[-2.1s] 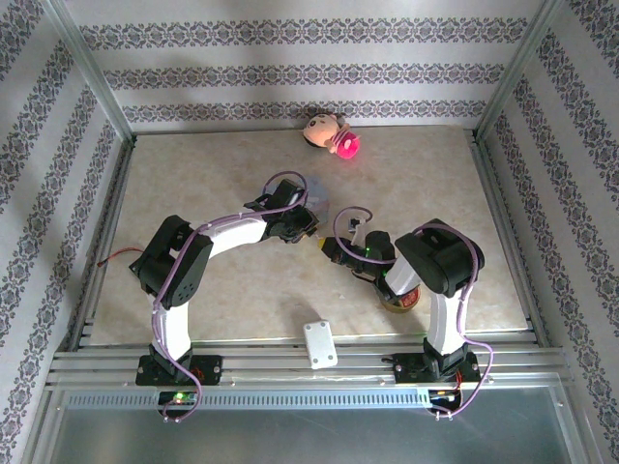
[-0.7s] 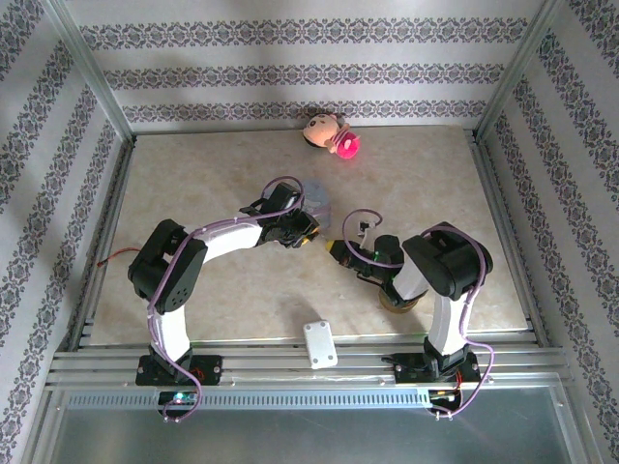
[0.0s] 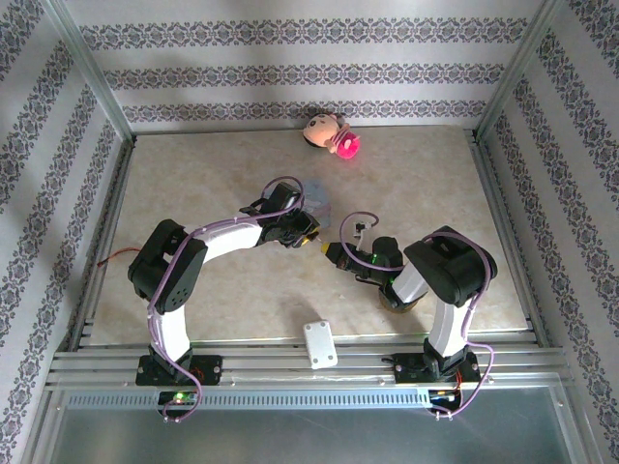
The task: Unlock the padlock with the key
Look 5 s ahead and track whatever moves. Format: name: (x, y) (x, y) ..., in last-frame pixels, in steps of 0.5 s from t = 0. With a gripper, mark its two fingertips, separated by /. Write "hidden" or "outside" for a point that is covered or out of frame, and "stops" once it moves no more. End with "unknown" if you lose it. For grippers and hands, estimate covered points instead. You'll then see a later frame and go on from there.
small padlock: (312, 235) (312, 235) (312, 234) (312, 234) (310, 233) (310, 232) (311, 230) (312, 226) stops
key with yellow handle: (323, 246) (323, 246) (322, 245) (321, 244) (319, 243) (320, 241) (321, 238) (321, 235) (322, 231) stops
robot's left gripper: (309, 236)/(315, 229) (309, 236)/(315, 229) (309, 235)/(315, 228) (309, 235)/(315, 228) (307, 234)/(313, 228) (308, 233)/(314, 227) (309, 232)/(315, 226) (308, 225)/(314, 219) (312, 221)/(318, 215) stops
robot's right gripper: (323, 247)/(323, 247) (323, 247)/(323, 247) (322, 246)/(322, 246) (322, 245)/(322, 245) (318, 245)/(318, 245) (319, 243)/(319, 243) (319, 242)/(319, 242) (317, 235)/(317, 235) (320, 233)/(320, 233) stops

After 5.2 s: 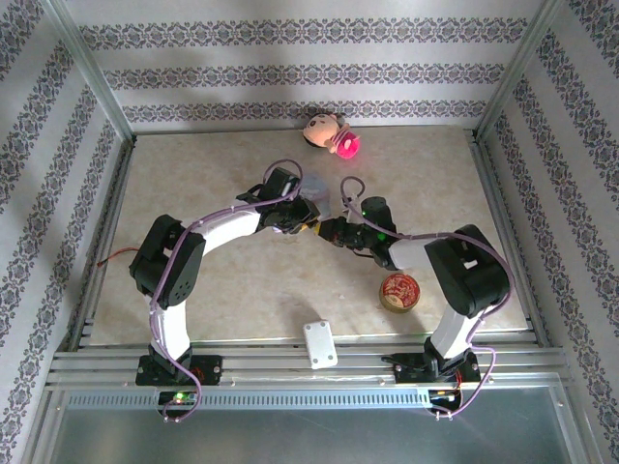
small padlock: (311, 222) (309, 219) (309, 222) (312, 230) (315, 238) (315, 238) (314, 237) (310, 235) (306, 234) stops
key with yellow handle: (316, 227) (314, 224) (315, 226) (318, 232) (322, 238) (322, 243) (318, 241) (315, 240) (311, 239) stops
robot's left gripper: (310, 224)/(317, 218) (309, 217)/(315, 212) (305, 217)/(311, 212) (310, 228)/(316, 222) (311, 237)/(317, 232) (311, 238)/(317, 233) (311, 238)/(317, 233) (307, 239)/(315, 232) (299, 246)/(312, 234) (294, 233)/(304, 226) (295, 232)/(306, 225)
robot's right gripper: (315, 229)/(315, 229) (315, 222)/(315, 222) (311, 221)/(311, 221) (318, 229)/(323, 233) (323, 227)/(333, 227) (322, 241)/(328, 241) (318, 243)/(323, 244) (313, 242)/(313, 242) (309, 241)/(309, 241) stops

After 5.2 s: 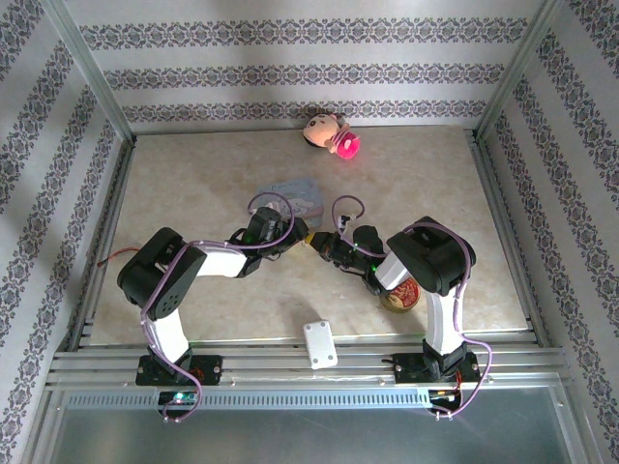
robot's right gripper: (307, 239)/(307, 239) (306, 238)/(307, 240) (312, 235)/(318, 237) (304, 246)/(313, 242) (304, 252)/(313, 247) (304, 251)/(312, 245) (307, 246)/(312, 243) (310, 243)/(310, 243) stops

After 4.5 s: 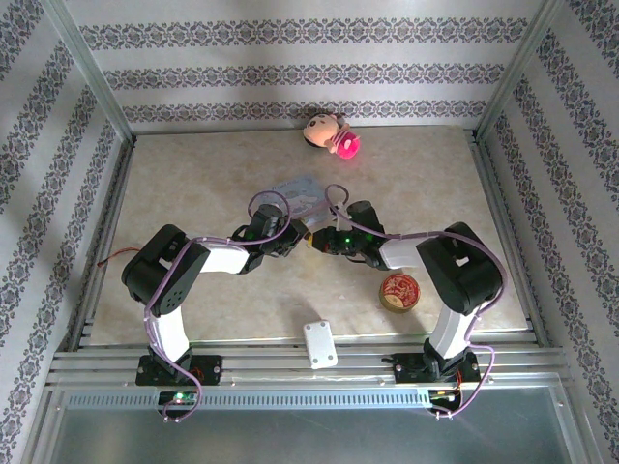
robot's left gripper: (305, 232)/(306, 231) (305, 232)/(306, 230) (305, 232)/(306, 230) (305, 232)/(307, 231) (306, 232)/(307, 231) (306, 233)/(307, 231) (306, 233)/(307, 231) (303, 240)/(311, 230) (291, 246)/(308, 225) (252, 206)/(284, 194) (241, 207)/(273, 204)

